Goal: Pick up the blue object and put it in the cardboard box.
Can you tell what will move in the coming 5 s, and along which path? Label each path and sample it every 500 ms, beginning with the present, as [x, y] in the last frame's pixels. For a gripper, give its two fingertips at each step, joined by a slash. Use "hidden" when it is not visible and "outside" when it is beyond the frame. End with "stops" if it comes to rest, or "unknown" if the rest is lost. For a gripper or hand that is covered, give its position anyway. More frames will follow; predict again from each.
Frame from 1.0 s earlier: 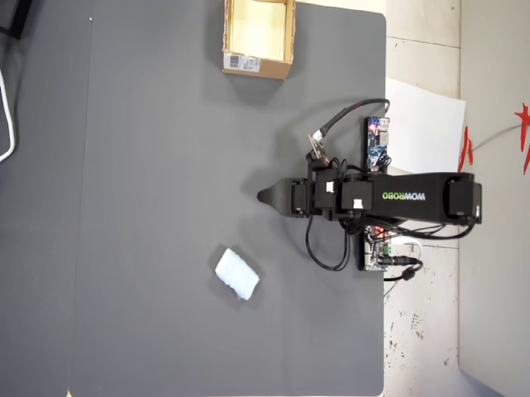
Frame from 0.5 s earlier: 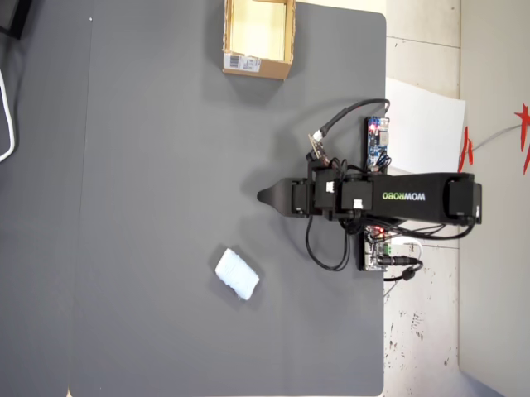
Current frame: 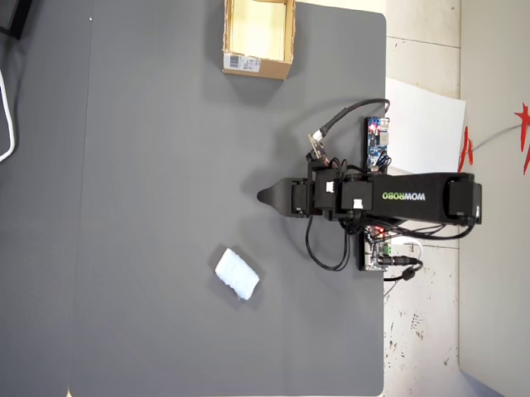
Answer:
light blue sponge: [237, 274] [237, 274] [237, 274] [237, 274] [237, 274] [237, 274] [237, 274] [237, 274] [237, 274] [235, 271] [242, 235]
black robot gripper: [258, 196]/[263, 197] [258, 196]/[263, 197] [258, 196]/[263, 197] [258, 204]/[263, 204] [261, 229]/[271, 215] [262, 245]/[274, 229] [262, 261]/[276, 242] [247, 278]/[265, 256] [230, 293]/[249, 264] [229, 284]/[241, 269] [235, 242]/[246, 234]

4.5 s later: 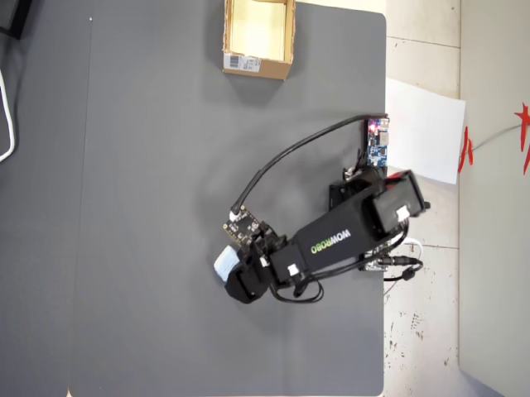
light blue sponge: [235, 271] [243, 233] [250, 194] [258, 151] [252, 74] [258, 27] [262, 19] stops
black robot gripper: [229, 283]/[241, 269] [236, 240]/[246, 232] [242, 196]/[251, 195] [250, 146]/[258, 155] [246, 56]/[253, 79] [255, 8]/[256, 42] [253, 12]/[253, 55] [240, 88]/[248, 116] [244, 170]/[253, 178] [254, 191]/[260, 192] [255, 193]/[261, 193]

